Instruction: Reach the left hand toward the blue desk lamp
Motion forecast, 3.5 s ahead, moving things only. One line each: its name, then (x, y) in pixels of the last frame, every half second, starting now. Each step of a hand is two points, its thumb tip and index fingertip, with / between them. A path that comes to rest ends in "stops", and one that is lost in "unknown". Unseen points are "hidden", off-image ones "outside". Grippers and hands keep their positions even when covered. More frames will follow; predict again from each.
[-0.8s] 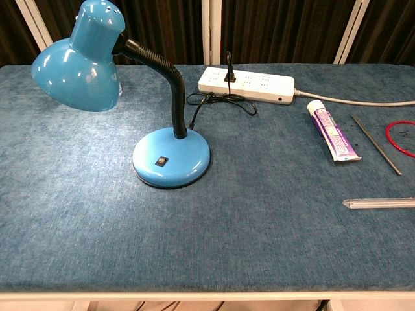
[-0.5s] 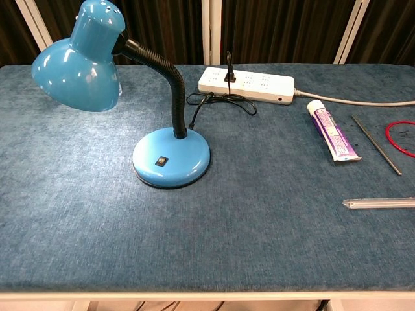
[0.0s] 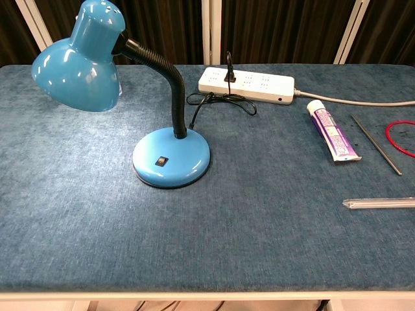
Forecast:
left robot hand: outside (41, 184)/(75, 124) (77, 194)/(112, 136) (117, 205)/(152, 151) (128, 209)/(164, 158) (126, 205)/(161, 155) (72, 178)/(102, 125) (0, 149)/(23, 92)

